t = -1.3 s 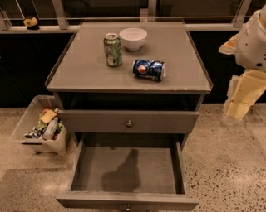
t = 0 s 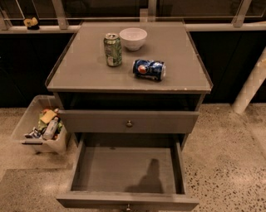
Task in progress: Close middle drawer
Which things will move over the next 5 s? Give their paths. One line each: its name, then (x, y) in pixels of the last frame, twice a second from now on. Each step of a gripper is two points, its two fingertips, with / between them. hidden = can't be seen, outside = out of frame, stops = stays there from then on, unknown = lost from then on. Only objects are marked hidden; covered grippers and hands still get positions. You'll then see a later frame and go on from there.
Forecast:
robot gripper: outside outside (229, 125)/(227, 201) (222, 151)/(215, 210) (214, 165)/(207, 210) (209, 176)/(205, 210) (205, 186)/(202, 210) (200, 198)/(198, 210) (191, 210)/(192, 210) (188, 210)/(190, 210) (184, 206)/(187, 210)

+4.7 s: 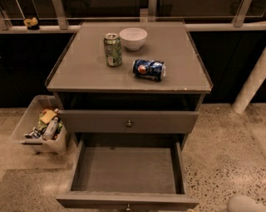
gray wooden drawer with knob: (128, 172) (128, 172) (128, 167) (129, 161) (129, 153) (129, 147) (130, 145) (130, 144) (130, 144) (130, 141) (130, 136)
robot gripper: (187, 210)/(190, 210) (184, 205)/(188, 210) (184, 197)/(189, 210) (184, 186)/(190, 210) (185, 170)/(191, 206) (185, 158)/(191, 202) (185, 156)/(191, 199) (185, 155)/(191, 198) (183, 161)/(190, 202) (184, 159)/(193, 192) (190, 146)/(195, 179)

